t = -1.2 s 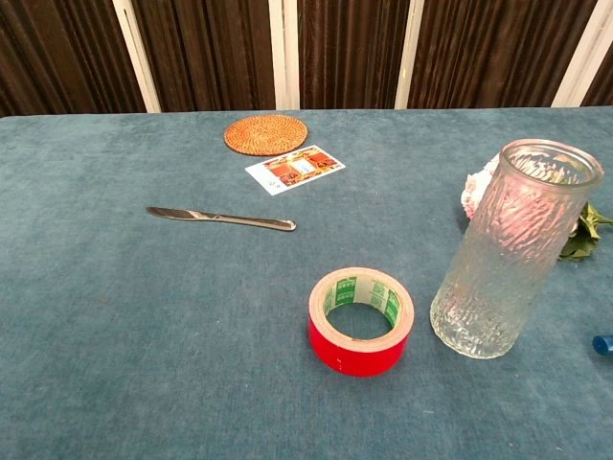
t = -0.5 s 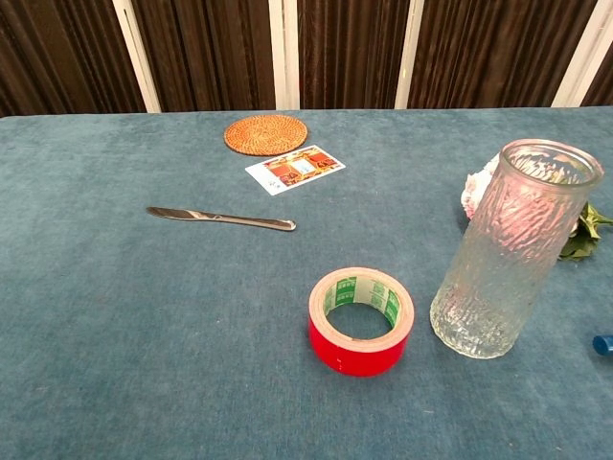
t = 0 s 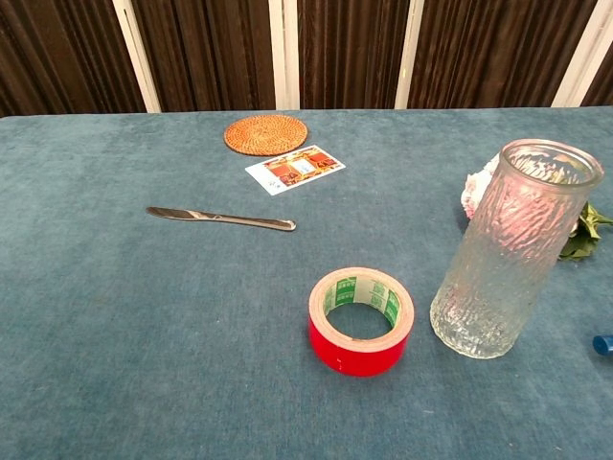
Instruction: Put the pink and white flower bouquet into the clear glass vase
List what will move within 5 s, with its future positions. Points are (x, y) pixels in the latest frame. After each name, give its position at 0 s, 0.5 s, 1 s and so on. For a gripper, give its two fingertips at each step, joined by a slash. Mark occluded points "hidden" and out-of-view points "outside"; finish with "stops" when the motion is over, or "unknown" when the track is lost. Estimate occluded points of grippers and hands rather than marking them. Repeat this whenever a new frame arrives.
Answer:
pink and white flower bouquet: (532, 206) (532, 206) (532, 206) (532, 206) (531, 207) (526, 191) (562, 114) (608, 24) (559, 4) (576, 19) (596, 43)
right gripper: outside outside (576, 137)/(598, 222) (527, 154)/(557, 232) (513, 177)/(528, 214) (509, 155)/(519, 182) outside outside outside outside outside

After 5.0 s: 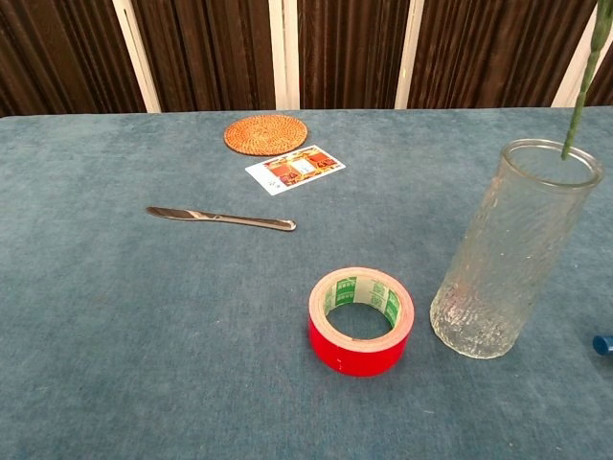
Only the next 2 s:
pink and white flower bouquet: (596, 43) (586, 61) (559, 79) (550, 92) (552, 94)

